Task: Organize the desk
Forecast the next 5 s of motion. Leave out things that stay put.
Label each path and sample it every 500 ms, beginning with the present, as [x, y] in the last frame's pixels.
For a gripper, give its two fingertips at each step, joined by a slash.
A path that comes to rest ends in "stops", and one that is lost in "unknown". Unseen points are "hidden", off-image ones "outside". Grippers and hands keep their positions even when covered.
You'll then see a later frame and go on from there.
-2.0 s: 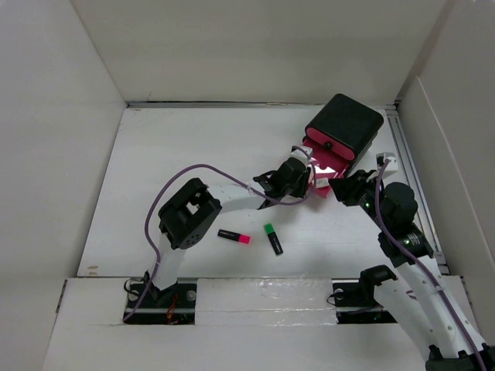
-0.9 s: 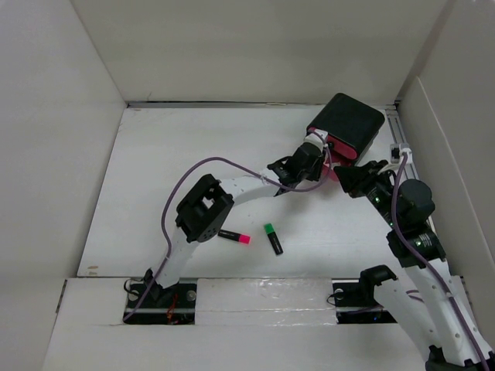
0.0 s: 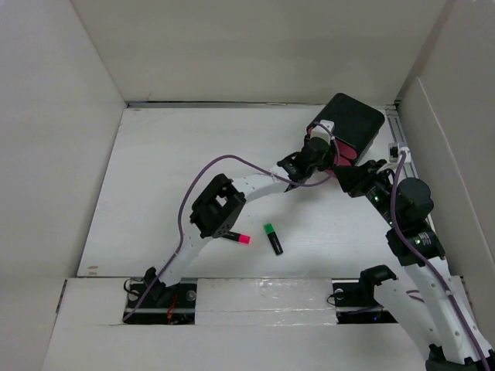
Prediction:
pink bottom drawer: [333, 155] [333, 155] [333, 155] [333, 155] [333, 155] [333, 155] [328, 160] [319, 169] [315, 174] stops
robot's left gripper: [320, 152]/[332, 155] [315, 153]/[332, 157] [307, 159]/[318, 162] [312, 170]/[324, 174] [319, 162]/[331, 166] [321, 164]/[327, 166] [312, 172]/[318, 175] [304, 182]/[310, 185] [297, 184]/[308, 189] [287, 173]/[303, 178] [260, 175]/[266, 176]
robot's right gripper: [334, 166]/[337, 166] [334, 166]/[337, 166] [333, 166]/[333, 166] [332, 165]/[334, 165] [331, 165]/[333, 165] [331, 165]/[333, 165] [329, 166]/[331, 166] [330, 167]/[332, 167] [330, 168]/[335, 168] [327, 184]/[327, 184] [287, 217]/[295, 215]

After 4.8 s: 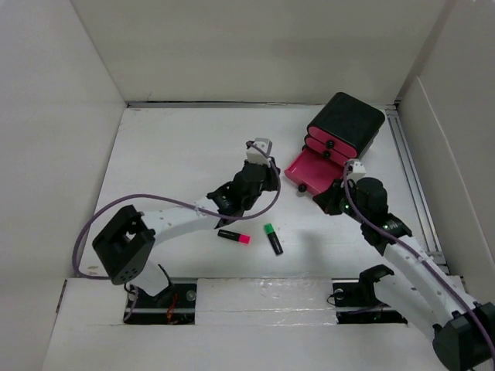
green-capped black highlighter: [273, 239] [272, 238] [271, 236] [271, 232] [270, 229] [267, 228] [260, 225] [259, 225] [262, 222] [281, 200] [308, 169]
robot's left gripper: [274, 168]/[279, 169] [247, 176]/[254, 176] [233, 183]/[242, 183] [219, 204]/[237, 202] [217, 222]/[238, 219] [214, 228]/[235, 223] [212, 231]/[232, 225] [211, 234]/[231, 228] [206, 224]/[224, 216] [208, 229]/[228, 223] [209, 238]/[234, 233]
robot's right gripper: [313, 197]/[313, 197] [273, 237]/[285, 233] [267, 238]/[279, 233] [274, 224]/[274, 223] [291, 173]/[297, 173] [266, 232]/[281, 226] [269, 226]/[269, 226] [265, 228]/[279, 222] [257, 225]/[261, 222] [269, 213]/[274, 211] [309, 170]/[315, 170]

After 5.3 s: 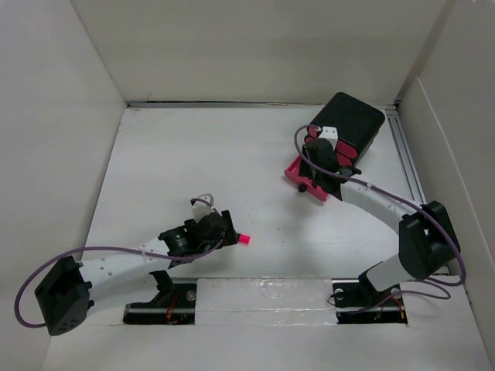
pink-capped black highlighter: [234, 237] hidden hidden hidden hidden hidden [275, 194] [300, 170] [311, 167] [304, 176] [304, 177]
robot's left gripper: [211, 239]/[235, 234] [213, 241]/[238, 236] [232, 238]/[254, 235] [225, 233]/[245, 230] [235, 228]/[242, 227] [242, 225]/[248, 224] [286, 175]/[293, 174] [302, 156]/[309, 155] [305, 154]/[321, 152] [297, 176]/[300, 177] [292, 197]/[301, 199]
robot's right gripper: [305, 166]/[320, 168] [291, 178]/[293, 178] [284, 193]/[288, 192] [287, 192]/[291, 191] [288, 191]/[292, 189] [290, 189]/[295, 188] [310, 188]/[313, 188] [319, 191]/[323, 191] [318, 193]/[322, 193] [317, 195]/[317, 195] [311, 197]/[316, 196]

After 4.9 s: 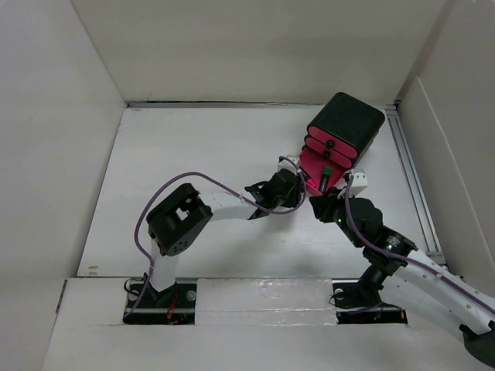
pink bottom drawer: [315, 174] [316, 173] [316, 172] [316, 172] [321, 169] [328, 160] [333, 155] [336, 152] stops
green-capped black highlighter: [325, 179] [325, 179] [325, 179] [325, 179] [327, 176] [335, 167] hidden hidden hidden hidden hidden
robot's left gripper: [292, 195]/[300, 197] [296, 190]/[306, 192] [298, 188]/[305, 190] [299, 187]/[305, 190] [302, 184]/[308, 187] [311, 178]/[317, 180] [318, 170]/[324, 171] [321, 163]/[336, 165] [322, 162]/[339, 165] [323, 162]/[341, 165] [309, 171]/[329, 175]
robot's right gripper: [311, 197]/[315, 196] [310, 197]/[317, 196] [309, 196]/[315, 195] [309, 196]/[315, 195] [316, 190]/[316, 190] [319, 184]/[319, 184] [319, 184]/[319, 184] [321, 184]/[321, 184] stops

